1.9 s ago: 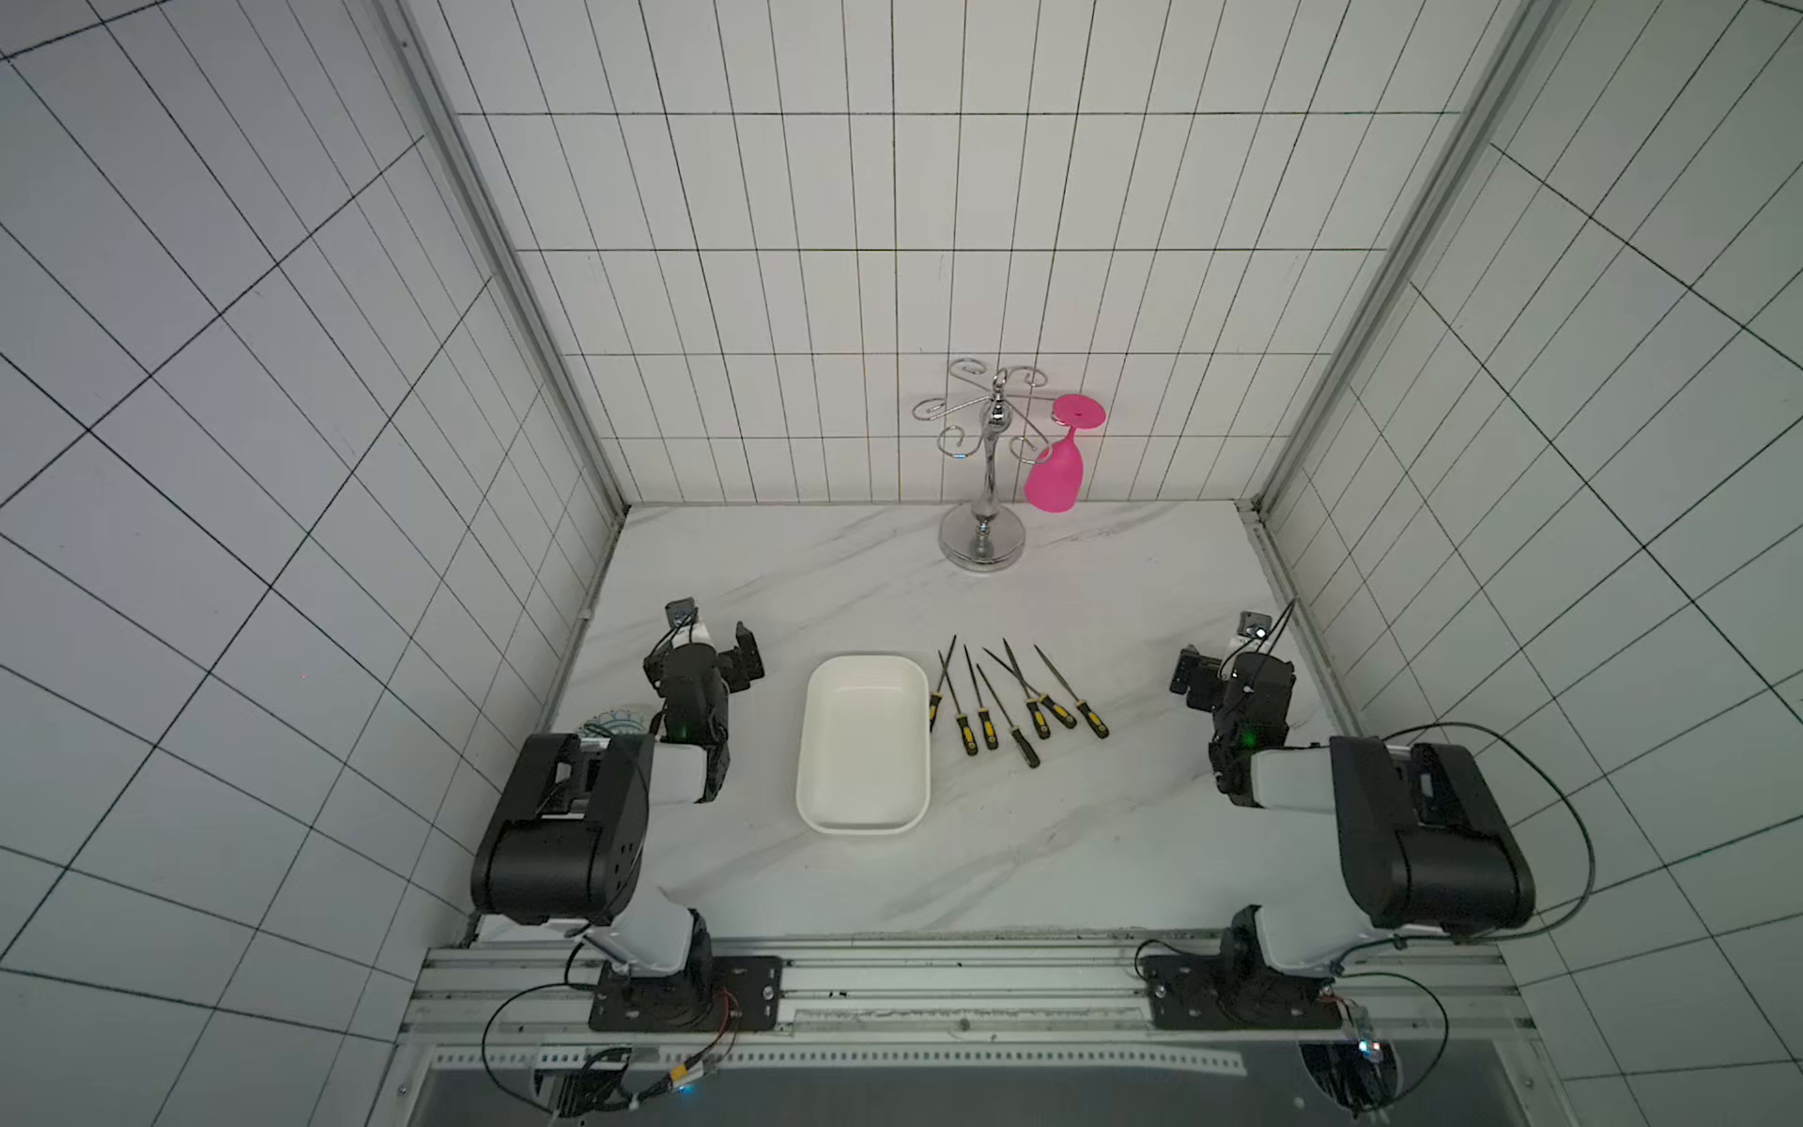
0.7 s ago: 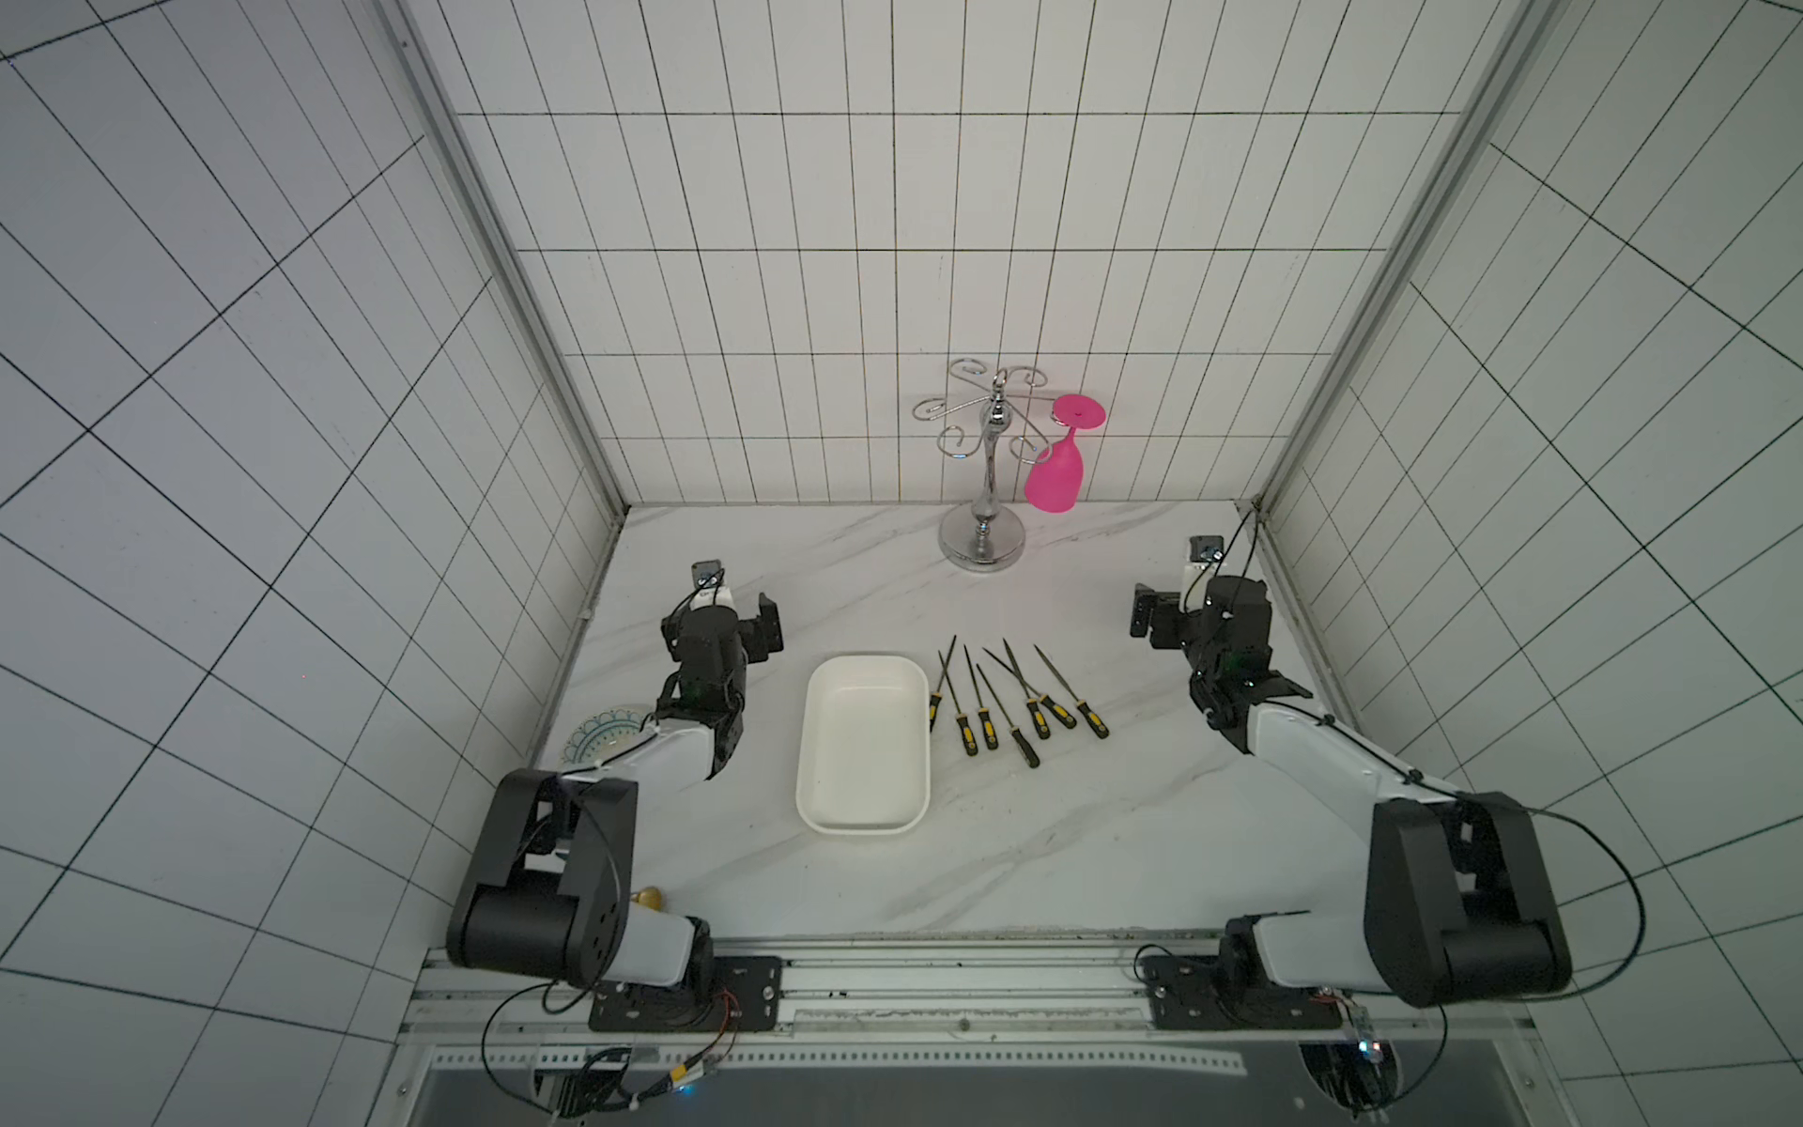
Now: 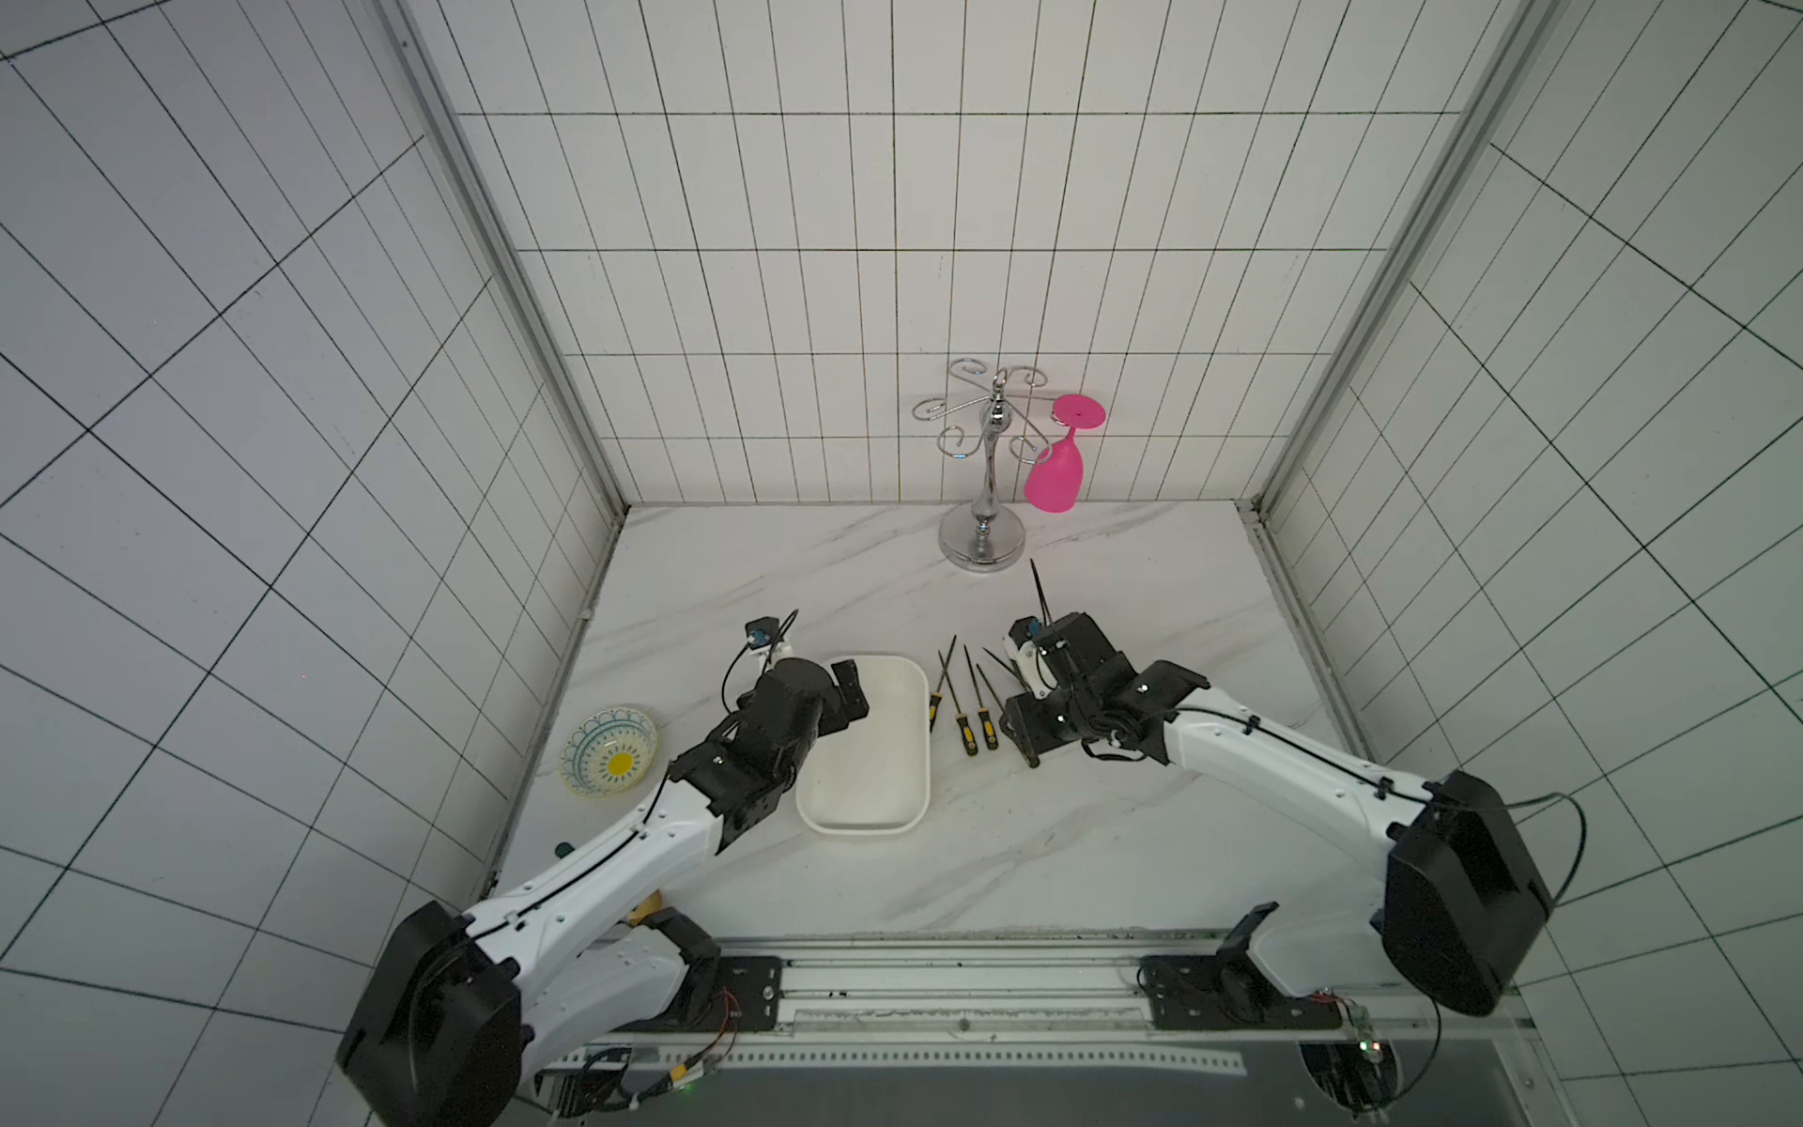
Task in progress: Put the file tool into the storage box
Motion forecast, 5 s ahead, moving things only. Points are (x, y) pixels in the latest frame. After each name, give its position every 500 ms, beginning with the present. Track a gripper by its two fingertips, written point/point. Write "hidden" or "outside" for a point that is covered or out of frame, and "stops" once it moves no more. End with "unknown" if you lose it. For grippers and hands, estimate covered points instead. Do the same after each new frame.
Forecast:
black-handled file: (1009, 718) (1009, 718) (1009, 718) (1009, 718) (1005, 716) (992, 680) (966, 663) (961, 664) (961, 660) (927, 659) (889, 742)
robot's left gripper: (784, 687)/(850, 666) (773, 713)/(838, 689) (785, 696)/(851, 672) (807, 670)/(873, 648) (813, 675)/(877, 651) (853, 671)/(913, 651) (898, 668)/(952, 649) (935, 647)/(965, 634) (964, 637)/(965, 636) (938, 646)/(940, 645) (880, 719)/(881, 719)
robot's right gripper: (1003, 725)/(1031, 715) (1009, 760)/(1031, 748) (1009, 754)/(1027, 744) (1006, 749)/(1023, 740) (1015, 752)/(1021, 748) (1007, 707)/(1015, 704) (977, 705)/(984, 702) (972, 708)/(979, 705) (973, 707)/(980, 704) (969, 691)/(1006, 678) (986, 671)/(1022, 665)

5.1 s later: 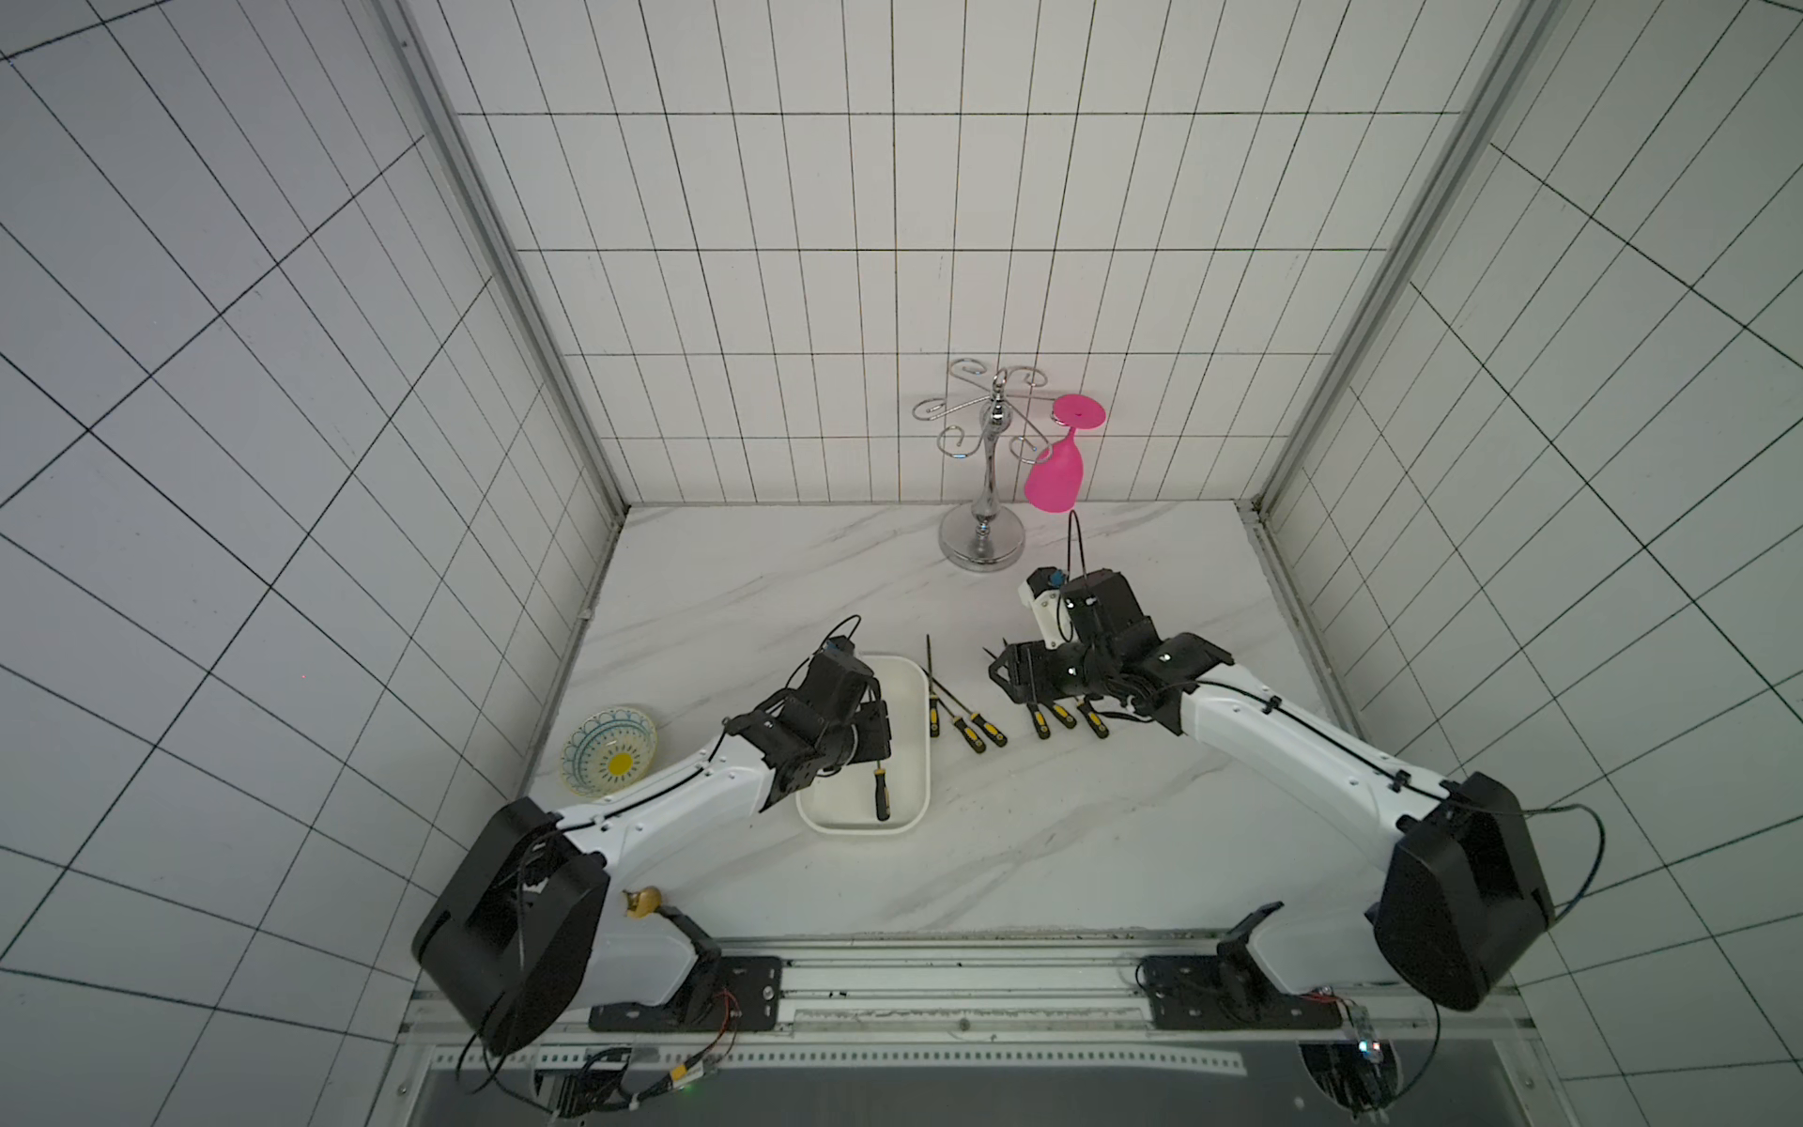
yellow and black file: (975, 718) (975, 718) (975, 718) (975, 718) (975, 715) (979, 706) (960, 688) (948, 687) (941, 684) (913, 723) (877, 772)
robot's left gripper: (880, 728)/(881, 728) (878, 732)/(906, 727) (879, 730)/(906, 725) (879, 725)/(907, 720) (875, 713)/(907, 708) (865, 705)/(906, 697) (882, 688)/(923, 676) (912, 677)/(949, 664) (950, 655)/(951, 654) (903, 683)/(904, 682) (864, 734)/(889, 727)
robot's right gripper: (990, 672)/(1027, 666) (991, 707)/(1024, 702) (985, 742)/(1011, 736) (974, 733)/(999, 725) (982, 729)/(994, 724) (990, 730)/(997, 727) (963, 722)/(969, 719) (955, 726)/(961, 723) (952, 716)/(958, 712) (944, 710)/(973, 694) (963, 702)/(995, 691)

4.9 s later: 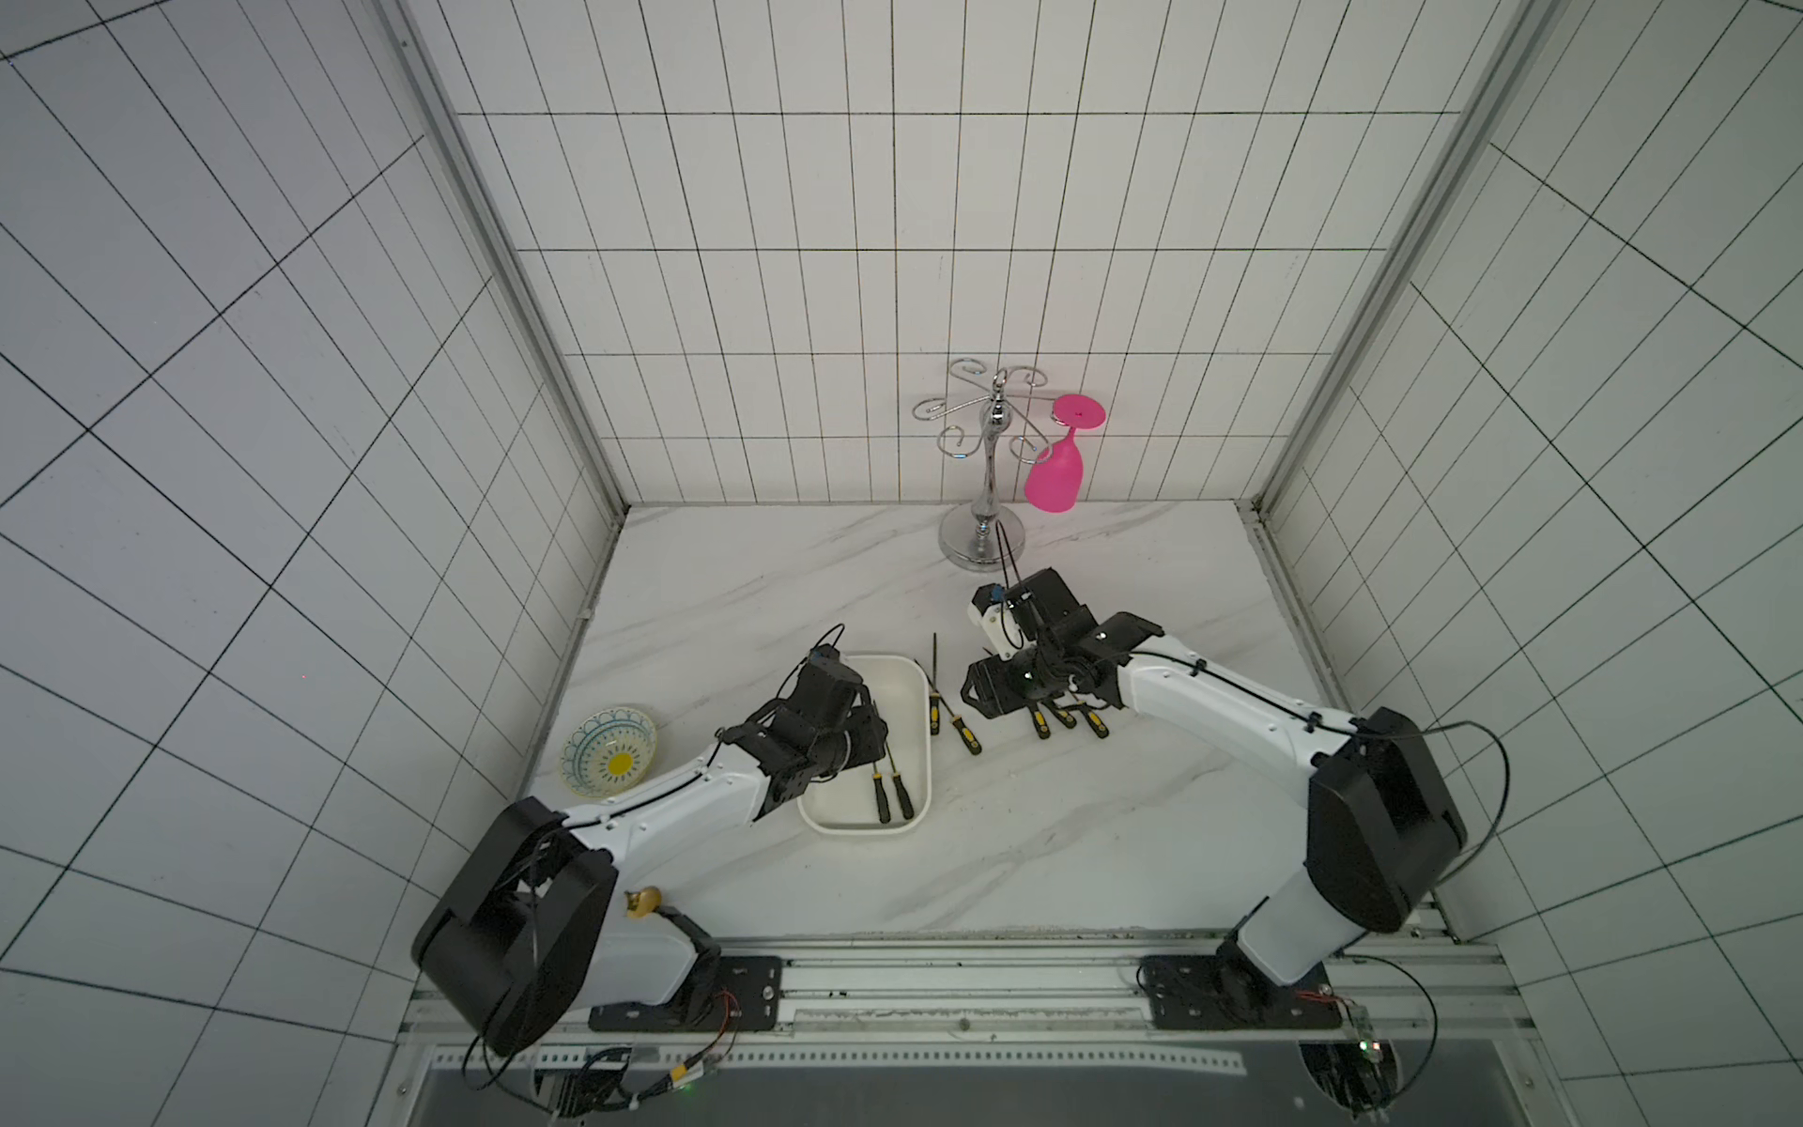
yellow and black file: (955, 718) (955, 718) (953, 716) (960, 680) (958, 652) (971, 653) (953, 683) (934, 700) (872, 759) (874, 772) (876, 775)
yellow and black file: (935, 693) (935, 693) (935, 693) (977, 677) (997, 665) (992, 662) hidden hidden hidden hidden hidden
robot's left gripper: (866, 735)/(885, 729) (865, 727)/(893, 720) (861, 718)/(890, 711) (853, 711)/(893, 701) (871, 690)/(910, 677) (876, 684)/(918, 670) (897, 671)/(935, 656) (930, 649)/(931, 648) (866, 704)/(867, 704) (853, 722)/(871, 719) (852, 718)/(871, 715)
robot's right gripper: (962, 697)/(994, 686) (958, 726)/(989, 715) (952, 737)/(971, 726) (991, 720)/(997, 716) (1017, 695)/(1024, 692) (1009, 702)/(1017, 699) (945, 722)/(951, 719) (933, 725)/(954, 712) (939, 720)/(967, 705) (951, 679)/(984, 669) (951, 673)/(982, 659)

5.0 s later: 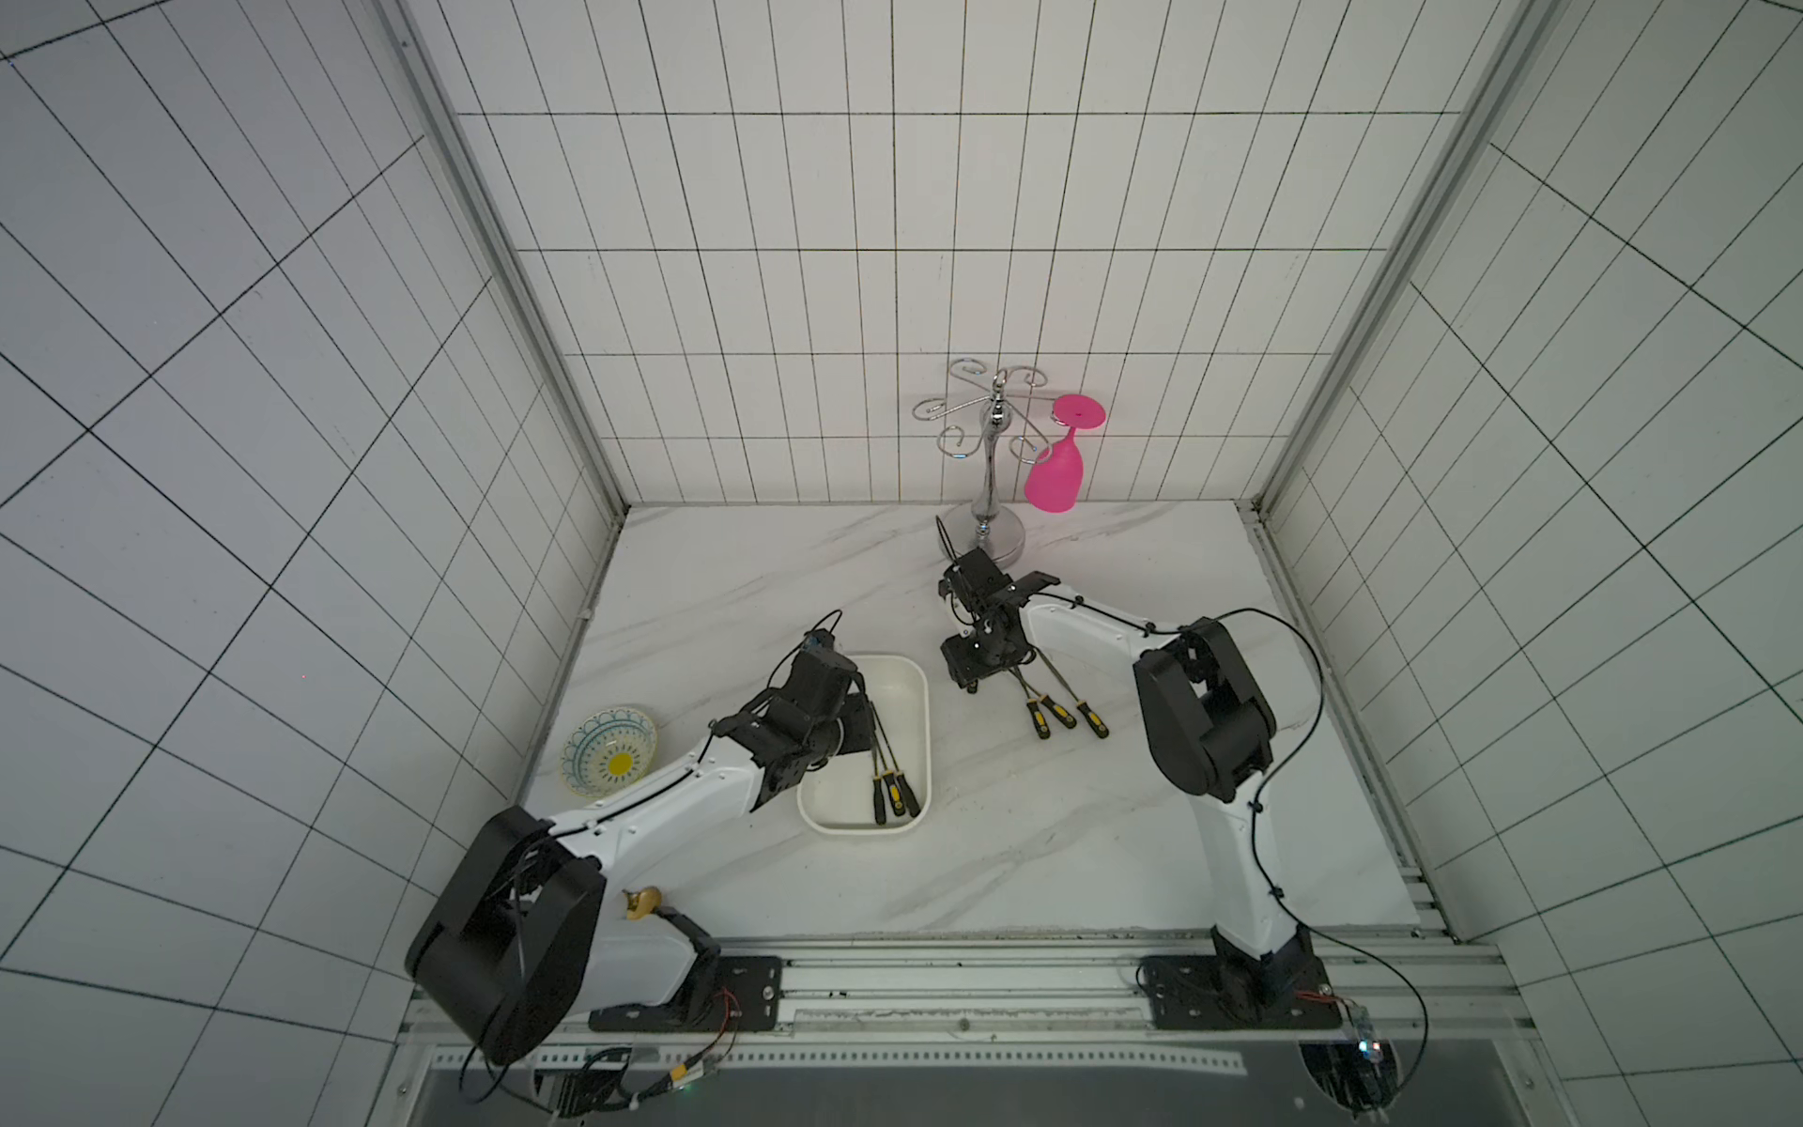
yellow and black file: hidden (969, 662) (961, 710) (947, 715) (916, 723) (862, 755) (842, 789) stops
yellow and black file: (1028, 696) (1028, 696) (1028, 696) (1028, 696) (1028, 696) (1028, 696) (1028, 696) (1028, 696) (1016, 692) (1004, 687) (962, 718)
robot's left gripper: (852, 717)/(871, 714) (844, 712)/(885, 705) (872, 686)/(913, 675) (909, 680)/(924, 674) (915, 667)/(917, 667) (853, 690)/(854, 689) (831, 736)/(864, 728) (837, 722)/(870, 714) (837, 722)/(871, 714) (843, 712)/(884, 701) (892, 679)/(927, 664)
robot's right gripper: (952, 675)/(982, 661) (973, 675)/(977, 673) (969, 725)/(974, 722) (951, 739)/(956, 736) (944, 729)/(971, 710) (951, 712)/(981, 696) (1020, 701)/(1058, 694) (1036, 711)/(1070, 706) (1044, 709)/(1068, 707) (1048, 709)/(1053, 708) (956, 743)/(961, 740)

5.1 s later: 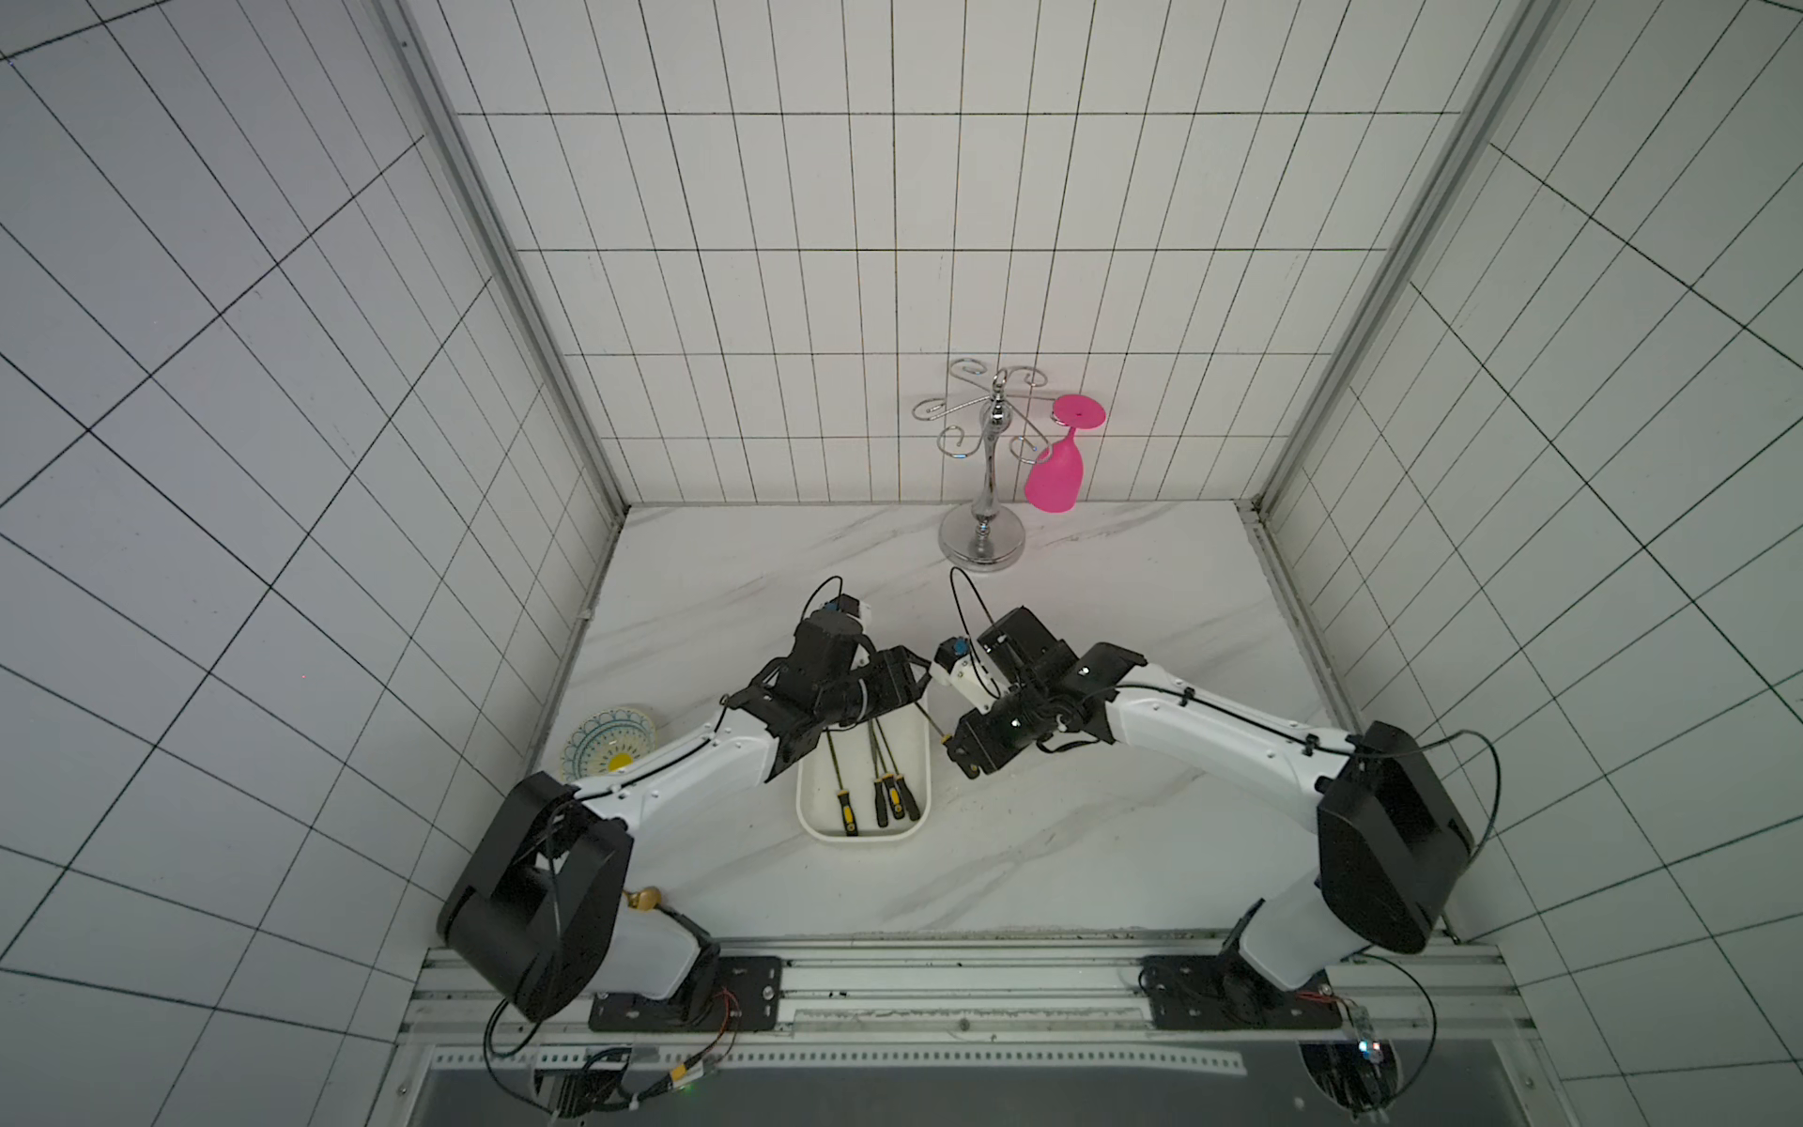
yellow and black file: (944, 735) (947, 716) (893, 716) (846, 774) (837, 789) stops
yellow and black file: hidden hidden (1025, 696) (1025, 696) (1025, 696) (1017, 696) (983, 696) stops
robot's left gripper: (897, 684)/(932, 669) (930, 659)/(932, 658) (875, 654)/(877, 653) (840, 721)/(842, 721) (830, 720)/(853, 715) (831, 697)/(864, 688) (844, 678)/(881, 665) (851, 675)/(888, 662) stops
robot's right gripper: (953, 753)/(958, 749) (953, 739)/(958, 735) (945, 728)/(970, 709) (994, 687)/(1033, 679) (1010, 705)/(1046, 701) (1014, 710)/(1025, 709) (997, 707)/(1002, 705) (987, 702)/(1018, 692) (987, 680)/(1018, 673) (1000, 670)/(1032, 664) (1076, 707)/(1098, 707)

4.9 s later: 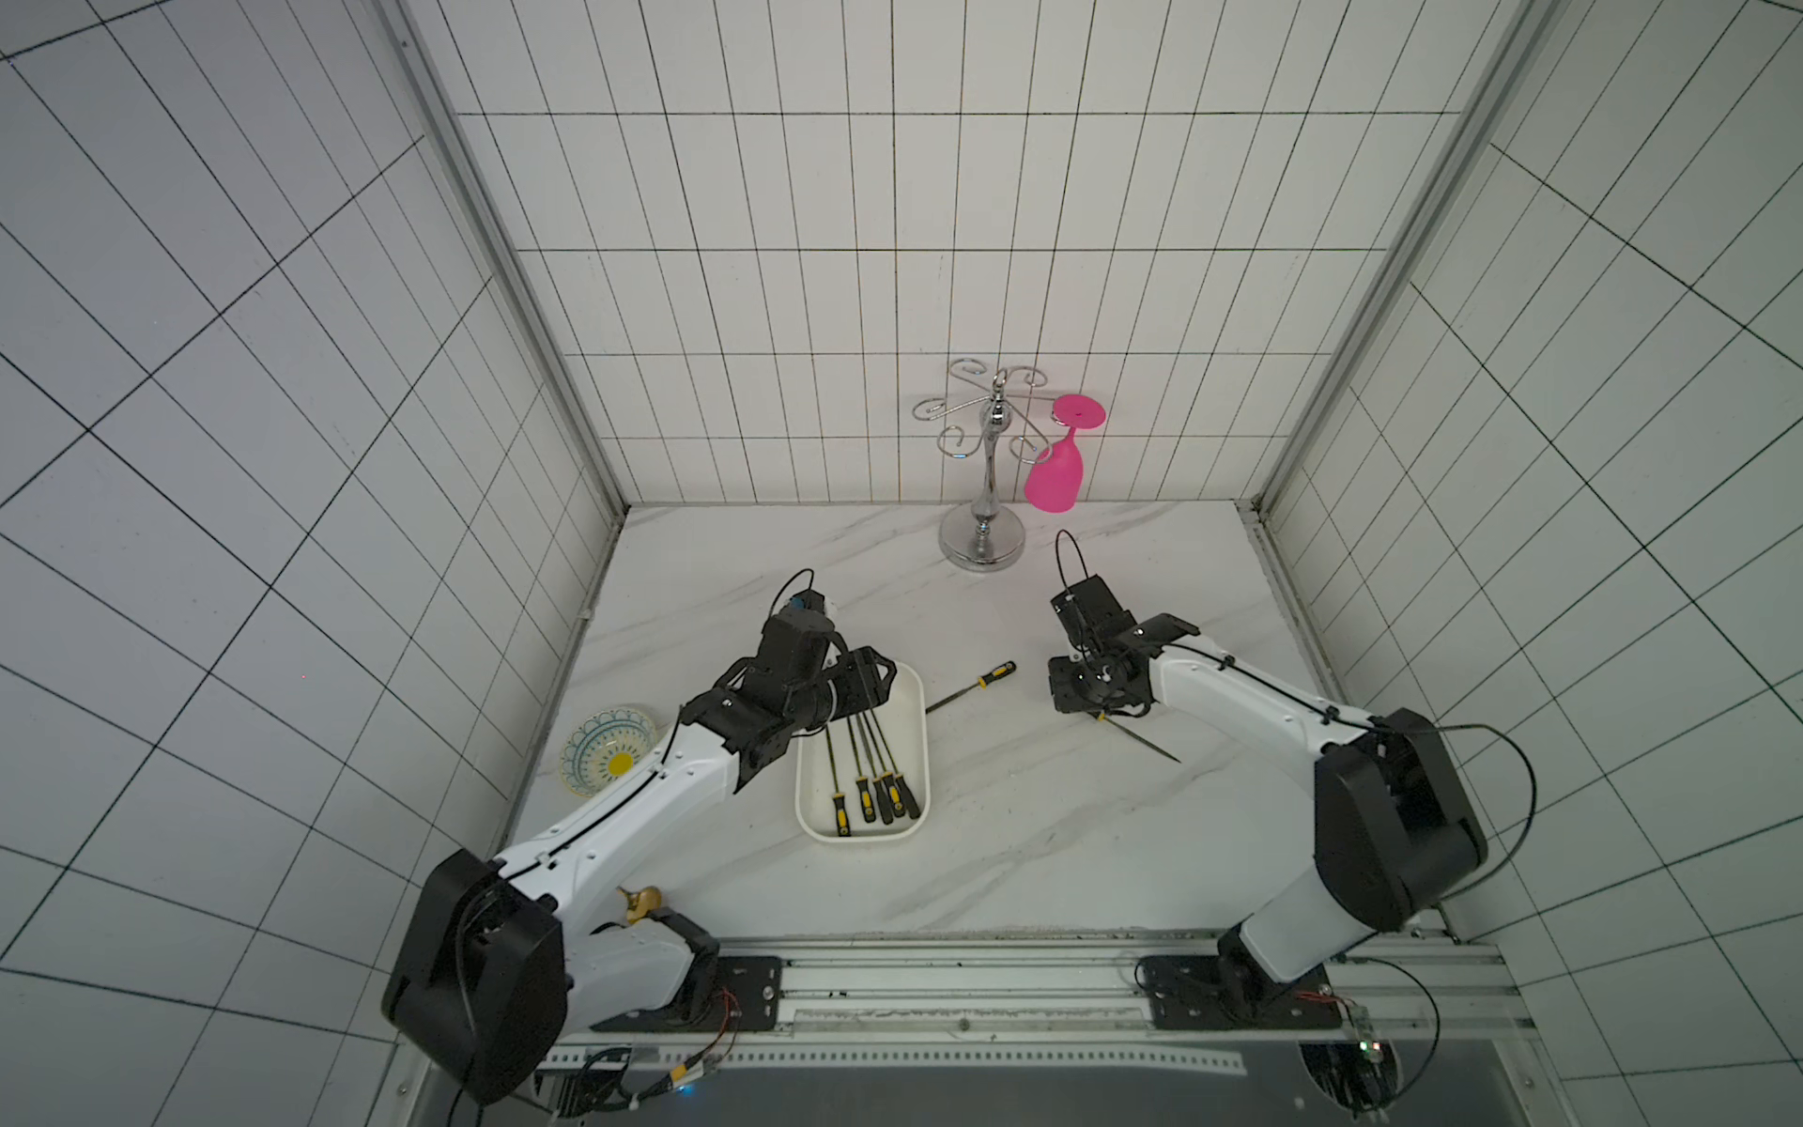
yellow and black file: (1113, 724) (1113, 724) (1110, 714) (1087, 715) (1076, 716) (1076, 716) (1085, 713) (1085, 713) (1085, 715) (1055, 696) (1000, 685)
robot's right gripper: (1064, 693)/(1087, 691) (1131, 744)/(1154, 751) (1132, 729)/(1156, 741) (1115, 701)/(1146, 717) (1083, 713)/(1117, 724) (1097, 705)/(1135, 710) (1090, 710)/(1127, 714) (1082, 713)/(1118, 717) (1077, 708)/(1112, 711) (1075, 722)/(1110, 727) (1080, 741)/(1102, 742)

